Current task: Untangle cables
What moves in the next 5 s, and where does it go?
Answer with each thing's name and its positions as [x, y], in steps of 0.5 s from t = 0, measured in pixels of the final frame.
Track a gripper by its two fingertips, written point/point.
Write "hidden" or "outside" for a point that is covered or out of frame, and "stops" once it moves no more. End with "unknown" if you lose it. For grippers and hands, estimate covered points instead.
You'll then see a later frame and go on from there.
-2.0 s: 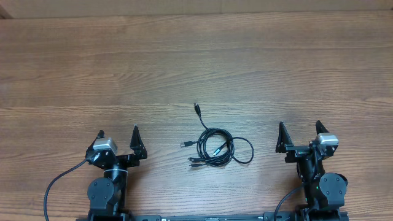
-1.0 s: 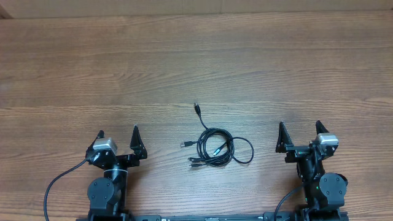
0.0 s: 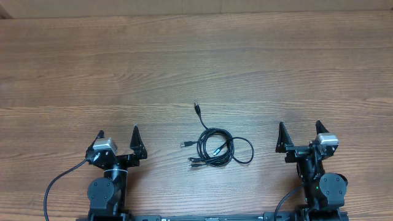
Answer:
robot's left gripper: [104, 131]/[135, 127] [104, 131]/[135, 127] [104, 131]/[135, 127] [104, 131]/[135, 127] [106, 130]/[137, 127] [104, 132]/[137, 129] [106, 130]/[138, 128] [106, 119]/[139, 117] [108, 117]/[140, 115] [109, 117]/[142, 117] [111, 114]/[144, 116]

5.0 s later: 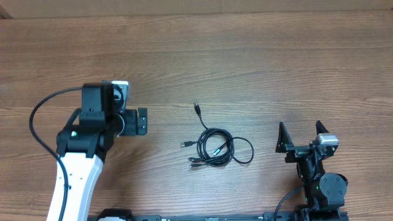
black cable bundle: [216, 146] [216, 146] [216, 146] [216, 146] [216, 146] [216, 146] [218, 146] [222, 144] [226, 133] [231, 111] [232, 106]
robot's left gripper: [111, 114]/[144, 116] [141, 109]/[171, 119] [169, 109]/[195, 124] [188, 122]/[209, 141] [189, 129]/[211, 146] [191, 128]/[213, 144] [197, 129]/[218, 145] [208, 135]/[208, 135] [210, 127]/[210, 127] [223, 96]/[223, 96] [224, 95]/[224, 95]
robot's right gripper: [283, 123]/[315, 122] [283, 123]/[315, 122] [283, 123]/[315, 122] [283, 123]/[315, 122] [283, 123]/[315, 122] [283, 123]/[315, 122] [283, 123]/[315, 122] [283, 123]/[315, 122] [283, 123]/[315, 122] [283, 123]/[315, 122] [273, 128]/[301, 124]

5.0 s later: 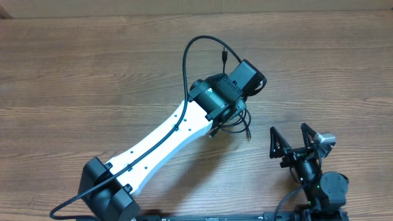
black cable bundle: [232, 106] [251, 99] [251, 93] [252, 95] [251, 95] [243, 87] [234, 78] [226, 72] [222, 69] [228, 87] [244, 107]
robot's left gripper: [224, 95]/[224, 95] [241, 87]/[241, 87] [237, 80]/[237, 80] [239, 85]/[239, 85] [234, 85]/[234, 85] [219, 75]/[219, 75] [203, 61]/[203, 61] [191, 54]/[191, 54] [183, 53]/[184, 53] [213, 65]/[213, 65] [237, 80]/[237, 80]
robot's right gripper: [273, 128]/[301, 124] [272, 127]/[301, 123] [261, 121]/[286, 121] [270, 122]/[298, 127] [277, 122]/[305, 133] [281, 122]/[309, 137] [284, 122]/[311, 139] [284, 122]/[311, 139] [283, 119]/[308, 137] [263, 125]/[289, 127] [254, 142]/[276, 129]

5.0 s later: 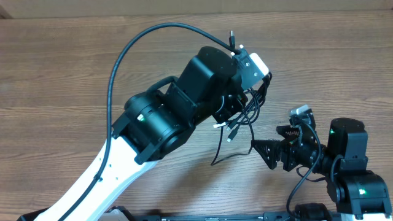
black cable bundle: [244, 107] [233, 104] [242, 108] [246, 109] [236, 101] [237, 102] [244, 104] [250, 111] [249, 112] [241, 107] [235, 103]
robot's left gripper: [237, 80]/[237, 80] [230, 81]/[231, 82] [248, 91]/[248, 91] [236, 82]/[236, 82] [222, 73]/[222, 74] [222, 74]/[222, 74] [240, 87]/[240, 87] [246, 94]/[247, 94] [245, 91]/[245, 91] [216, 73]/[216, 73] [205, 66]/[205, 66]
robot's right gripper: [254, 142]/[276, 129] [251, 145]/[273, 129] [254, 144]/[264, 134] [262, 136]/[262, 136] [277, 128]/[277, 128] [270, 126]/[294, 127] [255, 129]/[274, 120] [256, 129]/[261, 124] [257, 128]/[257, 128] [257, 128]/[257, 128] [267, 128]/[267, 128]

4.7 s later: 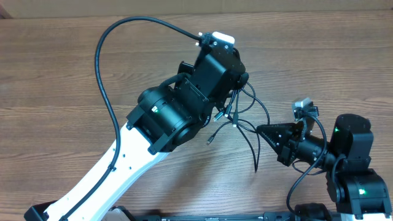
black cable bundle: [237, 104] [234, 101] [231, 98] [228, 95] [244, 104] [252, 108] [256, 105] [258, 94] [243, 93] [250, 101] [255, 107]
robot's left gripper: [208, 68]/[208, 68] [204, 65]/[205, 66] [204, 62]/[204, 61] [211, 64]/[211, 64] [245, 84]/[245, 84] [253, 91]/[253, 91] [244, 80]/[244, 80] [240, 78]/[240, 78] [238, 75]/[238, 76] [256, 92]/[256, 92] [260, 98]/[260, 99]
robot's right gripper: [259, 128]/[259, 128] [273, 127]/[273, 127] [278, 120]/[278, 120] [270, 116]/[294, 125] [260, 123]/[282, 121] [262, 125]/[263, 125] [267, 123]/[267, 123] [288, 123]/[288, 123] [279, 119]/[301, 128] [265, 124]/[291, 124] [279, 122]/[298, 127]

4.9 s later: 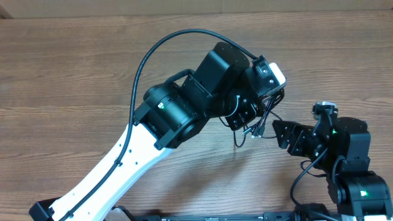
black cable bundle: [255, 107] [254, 106] [253, 105] [251, 105] [251, 110] [249, 117] [243, 120] [242, 123] [237, 123] [234, 130] [237, 139]
robot's left gripper: [261, 98]/[261, 98] [260, 99]/[260, 99] [253, 92]/[253, 92] [250, 89]/[250, 89] [259, 102]/[259, 102] [250, 95]/[250, 95] [245, 108]/[244, 108] [246, 110]/[246, 110] [244, 91]/[247, 115] [237, 84]/[245, 123] [227, 103]/[231, 142]
robot's right gripper: [276, 123]/[295, 127] [287, 124]/[309, 136] [293, 122]/[317, 142] [294, 120]/[318, 141] [276, 123]/[304, 130] [266, 127]/[294, 127] [253, 137]/[273, 124] [256, 132]/[257, 132] [256, 132]/[256, 132] [263, 131]/[263, 131] [263, 131]/[263, 131]

